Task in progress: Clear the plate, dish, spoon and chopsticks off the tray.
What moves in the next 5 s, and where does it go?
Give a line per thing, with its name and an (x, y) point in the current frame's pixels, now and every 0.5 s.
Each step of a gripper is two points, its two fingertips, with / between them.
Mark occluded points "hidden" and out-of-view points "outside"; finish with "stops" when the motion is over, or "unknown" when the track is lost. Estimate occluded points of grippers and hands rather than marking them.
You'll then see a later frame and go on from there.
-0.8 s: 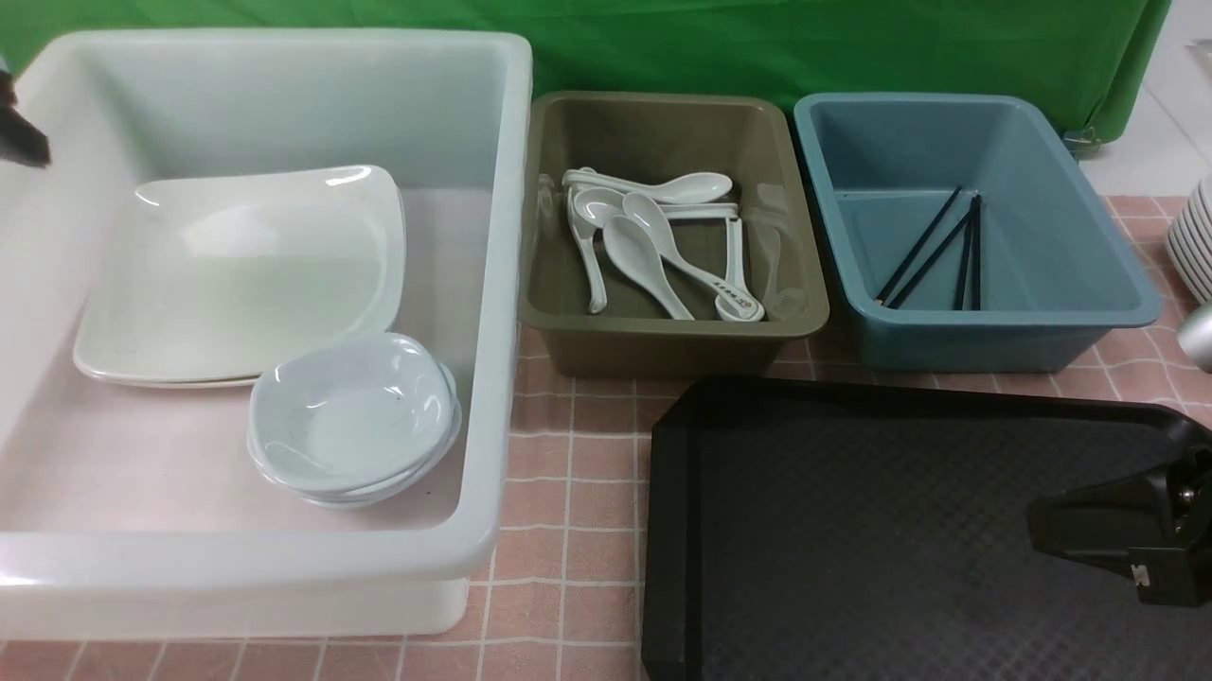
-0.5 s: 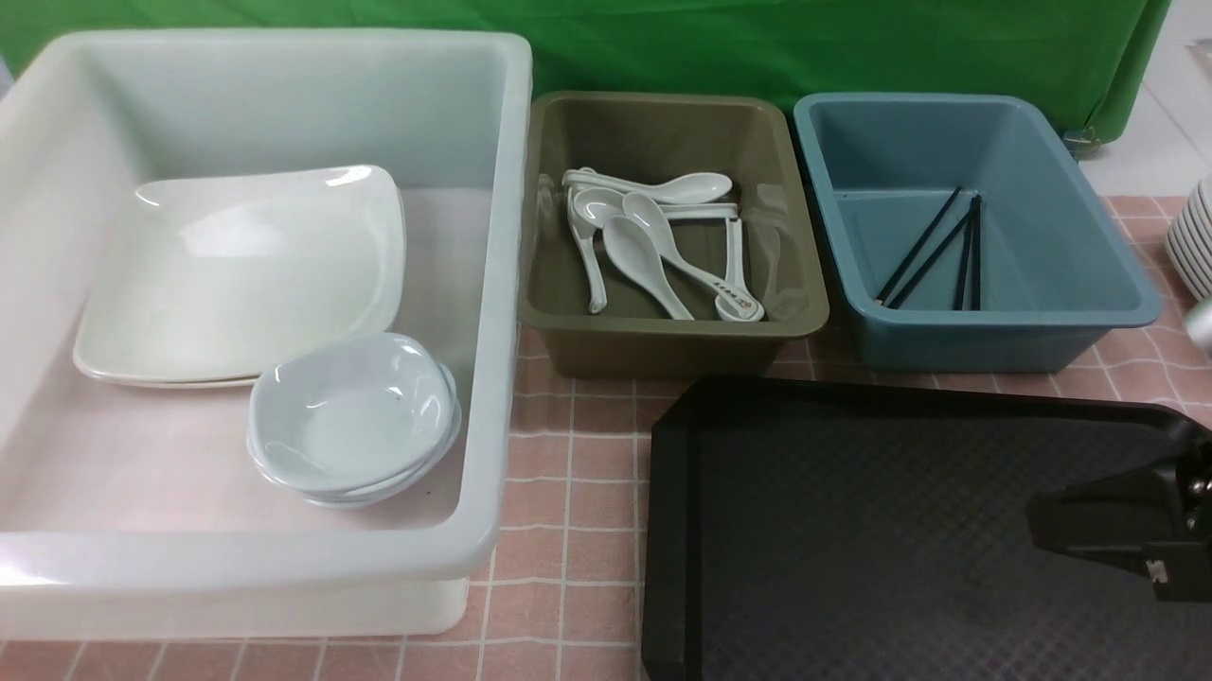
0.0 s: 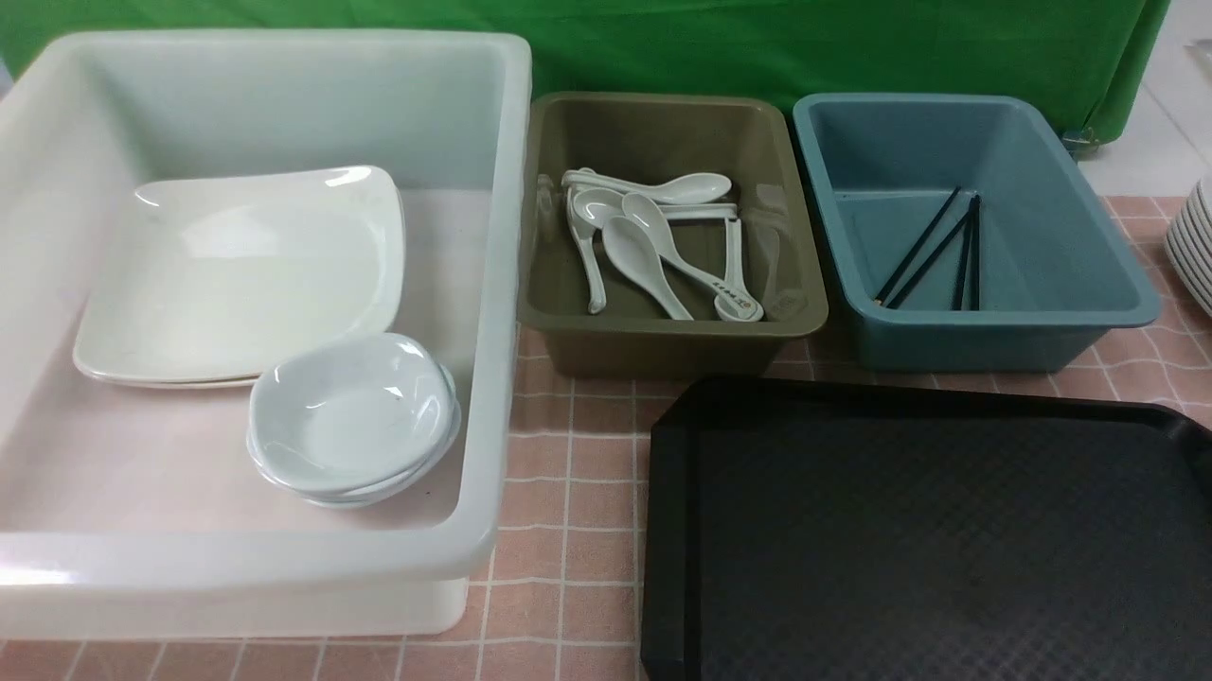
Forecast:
robot's left gripper: outside outside outside outside (186, 82)/(186, 82) (244, 155)/(244, 155) (129, 510)/(130, 510) outside outside outside (22, 596)/(23, 596)

